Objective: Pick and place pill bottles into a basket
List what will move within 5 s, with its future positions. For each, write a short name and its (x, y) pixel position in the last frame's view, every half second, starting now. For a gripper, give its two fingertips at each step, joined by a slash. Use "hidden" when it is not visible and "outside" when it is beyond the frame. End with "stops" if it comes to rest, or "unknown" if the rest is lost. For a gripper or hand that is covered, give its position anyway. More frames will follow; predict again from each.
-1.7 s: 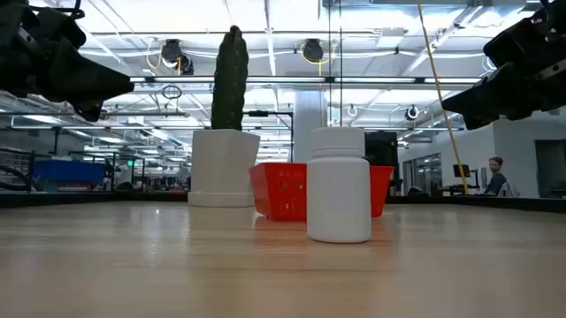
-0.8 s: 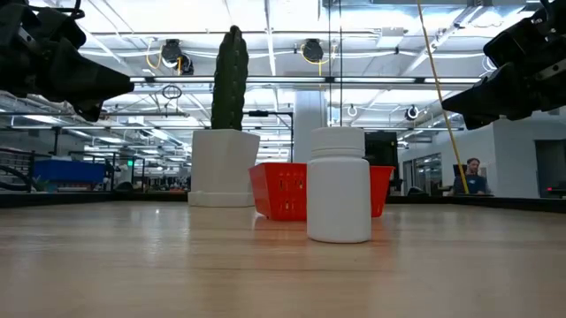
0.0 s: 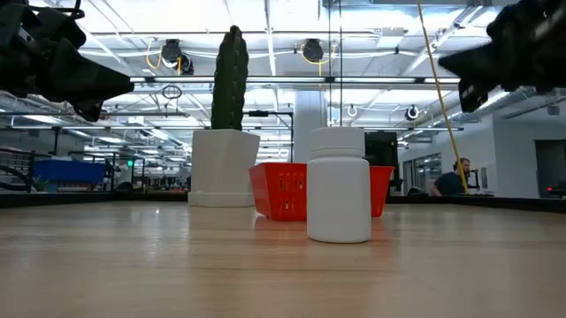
white pill bottle: hidden hidden hidden hidden hidden hidden hidden hidden (401, 61) (355, 95) hidden
robot's right gripper: (441, 67)/(441, 67) outside outside outside outside outside outside outside (461, 39)/(441, 50) (346, 74)/(344, 79) (333, 131)/(332, 133)

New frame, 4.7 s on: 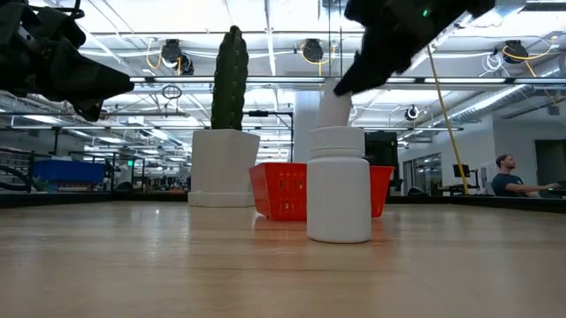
robot's right gripper: (337, 97)/(336, 102) (328, 127)/(327, 131) (327, 125)/(327, 128) (336, 137)/(335, 140) (330, 142)/(331, 144) (327, 143)/(328, 146) (325, 141)/(326, 144) (326, 140)/(326, 144) (334, 151)/(334, 155) (329, 174)/(328, 175) (326, 174)/(325, 174)

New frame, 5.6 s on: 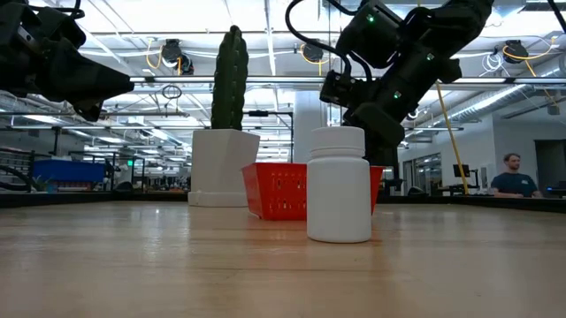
white pill bottle: (339, 185) (339, 185) (339, 185) (339, 185) (339, 185) (339, 185) (339, 185) (336, 173) (332, 152) (327, 131) (337, 150)
robot's right gripper: (327, 176)/(327, 174) (322, 157)/(322, 157) (329, 92)/(323, 101) (356, 39)/(332, 64) (357, 93)/(323, 118) (347, 122)/(312, 140) (349, 131)/(319, 145) (341, 134)/(324, 142) (327, 68)/(314, 79) (324, 93)/(322, 95) (332, 120)/(330, 122)

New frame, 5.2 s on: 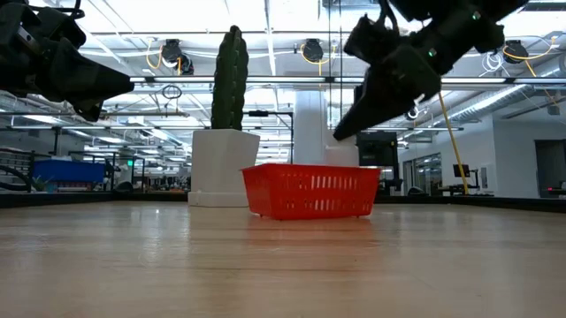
white pill bottle: (342, 162) (346, 174) (346, 174) (348, 175) (349, 180) (348, 185) stops
robot's left gripper: (133, 86)/(129, 81) (133, 86)/(129, 81) (133, 86)/(129, 81) (133, 86)/(129, 81) (133, 86)/(129, 81) (133, 86)/(129, 81) (133, 86)/(129, 81) (133, 86)/(129, 81) (133, 86)/(129, 81) (133, 85)/(129, 80) (133, 57)/(128, 49)
robot's right gripper: (339, 134)/(337, 135) (342, 144)/(341, 145) (343, 144)/(341, 145) (343, 144)/(341, 146) (345, 146)/(342, 148) (343, 143)/(340, 144) (389, 69)/(362, 93) outside outside outside outside

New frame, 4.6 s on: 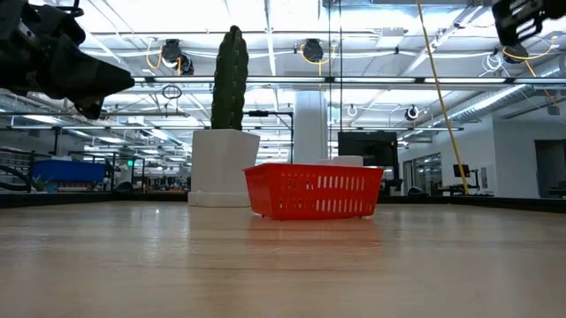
white pill bottle: hidden hidden hidden hidden hidden hidden hidden hidden (94, 163) (217, 108) (268, 103)
robot's left gripper: (134, 81)/(130, 76) (130, 54)/(124, 45) (116, 39)/(109, 31) outside (25, 65)/outside outside outside outside (133, 145)/(110, 140) (235, 83)/(227, 74) (277, 80)/(276, 73)
robot's right gripper: outside outside (535, 5)/(535, 5) stops

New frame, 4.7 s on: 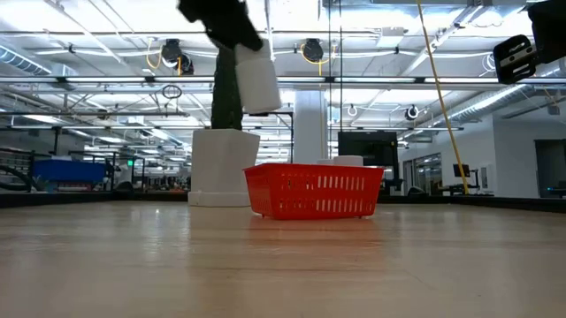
white pill bottle: (257, 77) (276, 121) (294, 164) (296, 174) (297, 184) stops
robot's left gripper: (266, 63)/(262, 54) (290, 95)/(289, 87) (298, 145)/(298, 142) (303, 151)/(304, 150) (303, 168)/(304, 167) (301, 170)/(302, 170) (300, 167)/(302, 168) (300, 129)/(302, 125) (336, 25)/outside outside outside

